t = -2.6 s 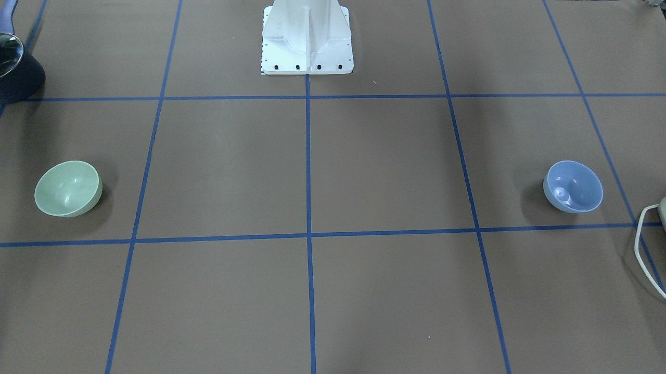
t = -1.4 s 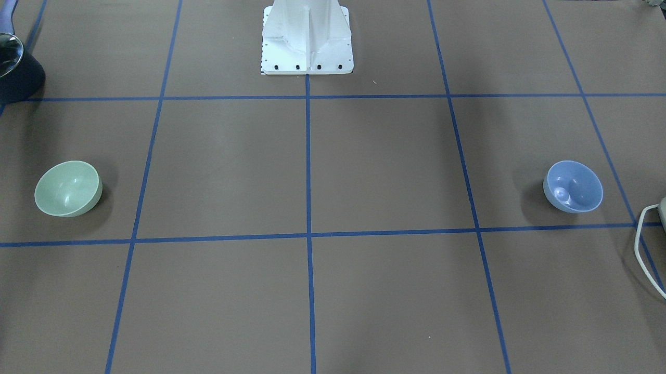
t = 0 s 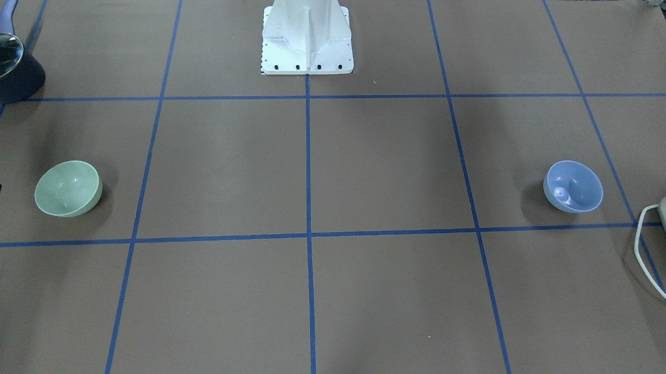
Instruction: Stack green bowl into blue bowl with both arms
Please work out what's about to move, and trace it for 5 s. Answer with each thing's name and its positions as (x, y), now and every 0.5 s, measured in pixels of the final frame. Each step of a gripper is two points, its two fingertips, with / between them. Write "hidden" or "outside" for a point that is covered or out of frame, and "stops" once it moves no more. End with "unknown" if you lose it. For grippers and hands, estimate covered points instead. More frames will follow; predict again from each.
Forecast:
blue bowl: (573, 187) (573, 187) (573, 187) (573, 187) (573, 187) (573, 187) (573, 187) (570, 190) (554, 185) (535, 179) (506, 176)
robot's left gripper: outside outside/(647, 166) (659, 178)/(623, 178) (643, 189)/(608, 187) (631, 191)/(597, 188) (620, 192)/(587, 188) (607, 192)/(585, 189) (593, 192)/(592, 191) (583, 187)/(582, 186) (557, 179)/(555, 179) (515, 176)/(514, 175)
robot's right gripper: (11, 192)/outside (35, 191)/outside (38, 189)/outside (43, 186)/(2, 190) (45, 185)/(5, 189) (46, 185)/(5, 189) (46, 185)/(6, 190) (46, 186)/(6, 190) (47, 186)/(6, 191) (46, 186)/(7, 190) (54, 190)/(16, 194)

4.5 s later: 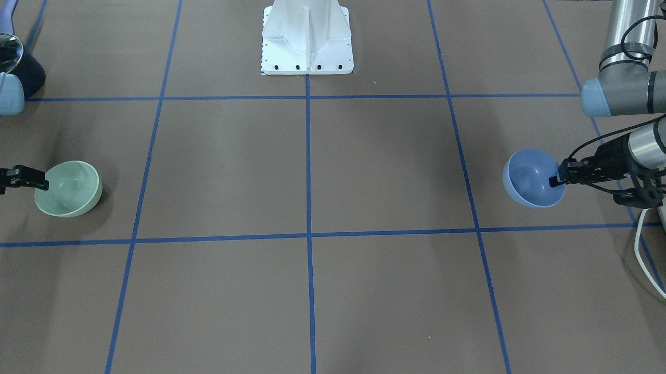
green bowl: (69, 189) (69, 189) (69, 189) (75, 188) (90, 187) (115, 188) (135, 189) (141, 189) (145, 189) (150, 189) (169, 184)
blue bowl: (534, 179) (504, 176) (454, 172) (411, 170) (383, 169) (346, 169) (316, 169) (312, 168) stops
robot's left gripper: (554, 179)/(553, 179) (509, 175)/(508, 175) (452, 170)/(450, 170) (432, 170)/(430, 170) (392, 169)/(390, 169) (356, 169)/(354, 169) (342, 168)/(340, 168) (337, 168)/(336, 168) (336, 168)/(334, 168) (339, 166)/(329, 166) (362, 161)/(329, 161)
robot's right gripper: (47, 186)/(8, 190) (54, 190)/(17, 194) (60, 189)/(34, 193) (54, 191)/(52, 191) (69, 190)/(68, 190) (89, 195)/(87, 195) (110, 192)/(108, 193) (114, 192)/(113, 193) (114, 193)/(113, 193) (115, 193)/(113, 193) (142, 188)/(141, 189)

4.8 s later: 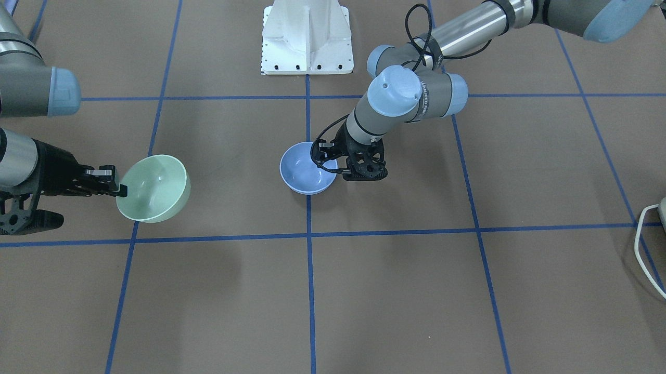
green bowl: (153, 189) (197, 176) (240, 163) (284, 150) (298, 150) (304, 154) (308, 158) (311, 161) (309, 164) stops
robot's left gripper: (348, 161)/(321, 161) (408, 170)/(373, 168) (501, 180)/(466, 175) (551, 175)/(515, 168) (585, 161)/(548, 151) (608, 154)/(570, 144) stops
robot's right gripper: (127, 192)/(125, 192) (180, 176)/(178, 176) (229, 160)/(227, 160) (257, 151)/(256, 151) (272, 150)/(270, 150) (278, 156)/(276, 156) (282, 157)/(280, 158) (285, 160)/(283, 161) (284, 161)/(282, 161) (292, 160)/(272, 162) (288, 167)/(249, 172)

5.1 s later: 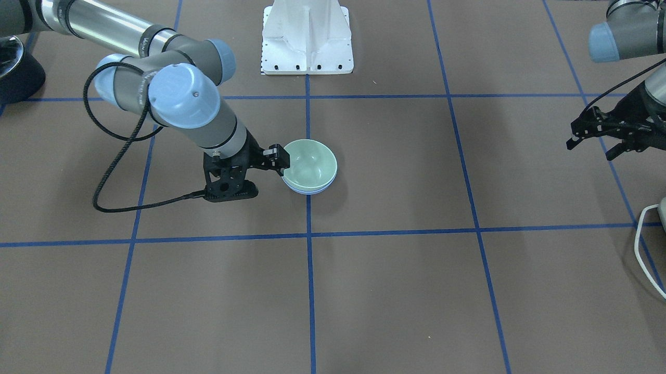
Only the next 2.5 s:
robot's left gripper: (610, 153)/(572, 142) (658, 151)/(616, 141) outside outside outside outside
robot's right gripper: (278, 173)/(238, 179) (151, 219)/(107, 228) outside outside outside outside

